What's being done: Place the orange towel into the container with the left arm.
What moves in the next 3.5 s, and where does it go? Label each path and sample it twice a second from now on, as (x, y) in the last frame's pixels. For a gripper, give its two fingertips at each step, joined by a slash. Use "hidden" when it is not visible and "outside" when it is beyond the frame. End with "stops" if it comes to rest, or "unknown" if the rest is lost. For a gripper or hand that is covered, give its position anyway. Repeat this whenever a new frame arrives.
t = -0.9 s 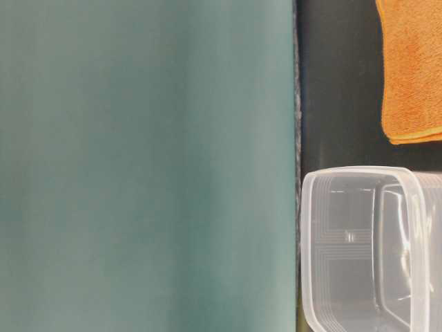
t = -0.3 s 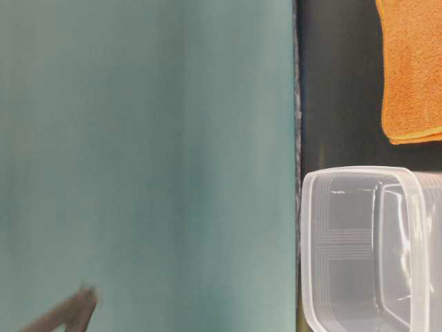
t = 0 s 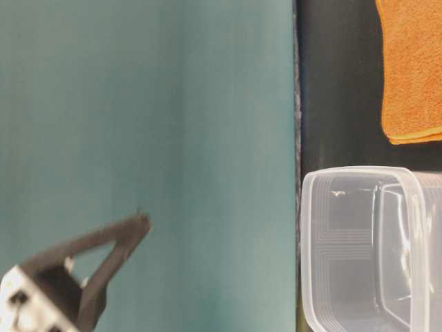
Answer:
orange towel: (412, 70) (412, 70) (412, 70) (407, 69) (325, 102) (258, 225) (321, 244) (360, 252)
black robot gripper: (148, 223)/(144, 217) (252, 80)/(247, 76) (370, 56)/(368, 52) (422, 44)/(421, 40) (314, 97)/(311, 93) (236, 240)/(233, 236) (305, 268)/(302, 263) (347, 283)/(345, 277)

